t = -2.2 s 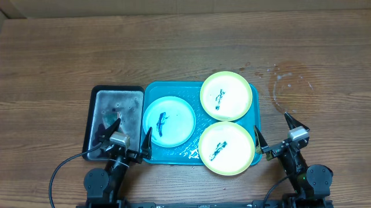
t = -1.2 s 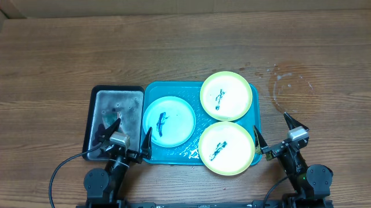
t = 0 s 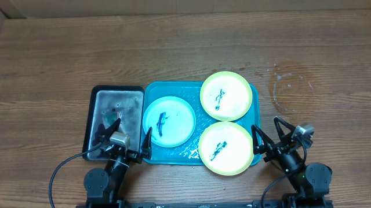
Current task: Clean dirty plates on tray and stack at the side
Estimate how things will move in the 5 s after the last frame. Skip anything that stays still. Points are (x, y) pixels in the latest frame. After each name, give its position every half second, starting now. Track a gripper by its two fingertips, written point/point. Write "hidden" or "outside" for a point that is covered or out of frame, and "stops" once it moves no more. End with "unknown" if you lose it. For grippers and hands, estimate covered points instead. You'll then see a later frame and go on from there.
robot's left gripper: (121, 120)/(150, 128) (121, 120)/(150, 128) (121, 120)/(150, 128) (121, 120)/(150, 128) (129, 123)/(156, 132) (112, 104)/(143, 104) (108, 102)/(138, 99) (109, 103)/(139, 100) (108, 103)/(138, 100) (107, 117)/(123, 111) (108, 134)/(123, 127)
robot's right gripper: (252, 124)/(275, 117) (249, 116)/(272, 114) (240, 110)/(267, 115) (205, 140)/(230, 132) (191, 129)/(215, 121) (179, 121)/(199, 117) (182, 120)/(200, 118) (188, 119)/(202, 120) (193, 122)/(194, 122) stops

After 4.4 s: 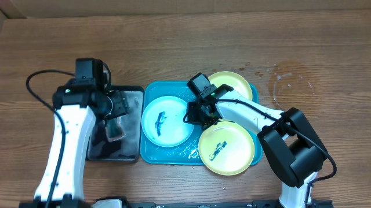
light blue plate: (168, 121) (168, 121) (168, 121) (168, 121) (168, 121) (168, 121) (169, 119) (171, 116) (174, 113) stops
green and pink sponge: (113, 125) (113, 125) (114, 125) (114, 126) (115, 127) (118, 126) (129, 123) (146, 119) (162, 115) (173, 112) (179, 109)
robot's left gripper: (105, 114)/(126, 107) (108, 132)/(124, 124) (109, 128)/(121, 123) (112, 125)/(115, 124) (114, 127)/(114, 127) (115, 128)/(115, 128) (139, 115)/(140, 115) (154, 126)/(154, 126) (159, 120)/(159, 120) (185, 115)/(185, 115) (189, 111)/(189, 111)

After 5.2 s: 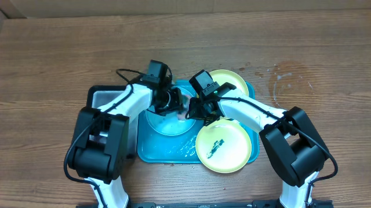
light blue plate: (172, 111) (166, 117) (166, 126) (166, 129) (165, 127) (164, 121) (167, 116) (169, 111) (169, 110) (172, 113) (174, 116)
green and pink sponge: (182, 107) (164, 112) (160, 125) (170, 132) (177, 132) (173, 129) (172, 120) (172, 112) (171, 110) (157, 110) (140, 111)
robot's left gripper: (181, 107)/(181, 107) (159, 108)/(159, 107) (157, 125)/(157, 125) (173, 135)/(173, 135) (182, 133)/(182, 133) (159, 132)/(159, 132) (145, 127)/(145, 127) (167, 106)/(167, 106) (177, 110)/(177, 110) (132, 114)/(132, 114) (129, 106)/(129, 106)
robot's right gripper: (197, 116)/(197, 116) (193, 118)/(193, 118) (192, 121)/(192, 121) (192, 121)/(192, 121) (192, 121)/(192, 121) (191, 121)/(191, 121) (191, 121)/(191, 121) (195, 118)/(195, 118) (195, 118)/(195, 118) (195, 118)/(195, 118) (202, 116)/(202, 116)

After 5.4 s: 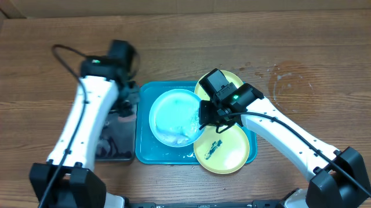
light blue plate: (177, 118) (170, 123) (163, 128) (169, 120) (176, 104) (189, 97) (191, 100) (185, 103) (179, 107) stops
green and pink sponge: (126, 112) (116, 117) (106, 122) stops
robot's left gripper: (125, 107)/(125, 107) (99, 119)/(99, 119) (100, 120)/(100, 120) (100, 120)/(101, 120) stops
robot's right gripper: (207, 119)/(207, 119) (199, 126)/(199, 126) (191, 136)/(191, 136) (195, 119)/(195, 119) (204, 101)/(204, 101) (217, 88)/(217, 88) (216, 88)/(216, 88) (201, 92)/(201, 92) (194, 96)/(194, 96) stops

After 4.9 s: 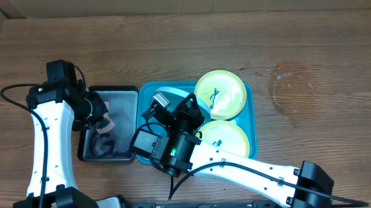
light blue plate: (180, 106) (179, 108) (178, 110) (200, 85) (257, 63) (300, 85) (302, 90) stops
green and pink sponge: (104, 120) (104, 120) (104, 120) (105, 121) (105, 121) (105, 120) (114, 128) (119, 133) (121, 136) (123, 135) (125, 134)
robot's left gripper: (101, 118)/(102, 117) (101, 118)/(102, 117) (101, 118)/(102, 118) (101, 119)/(102, 118) (101, 119)/(102, 118) (101, 118)/(102, 118) (101, 118)/(102, 117) (102, 129)/(105, 127) (106, 131)/(111, 128) (119, 132)/(124, 128) (123, 130)/(126, 129)
robot's right gripper: (194, 95)/(195, 95) (198, 97)/(198, 97) (197, 102)/(197, 102) (205, 98)/(205, 98) (289, 76)/(289, 76) (325, 109)/(326, 109) (305, 100)/(314, 109) (277, 86)/(293, 95) (268, 94)/(285, 102) stops

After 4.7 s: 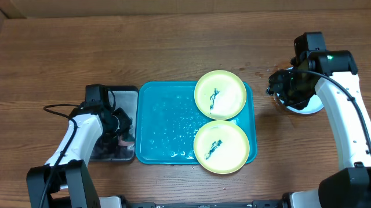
green and pink sponge: (125, 134) (125, 134) (124, 134) (125, 134) (122, 132) (116, 129) (112, 123) stops
robot's left gripper: (123, 130)/(127, 127) (119, 134)/(127, 128) (118, 123)/(125, 119) (122, 136)/(128, 131) (123, 135)/(123, 135) (117, 132)/(117, 131) (109, 120)/(109, 120) stops
robot's right gripper: (268, 93)/(285, 102) (268, 94)/(285, 103) (266, 95)/(284, 104) (266, 95)/(284, 103) (266, 95)/(284, 104) (267, 94)/(282, 101) (260, 105)/(274, 110) (237, 101)/(250, 104) (230, 102)/(241, 104) (230, 90)/(243, 92) (242, 88)/(255, 91)

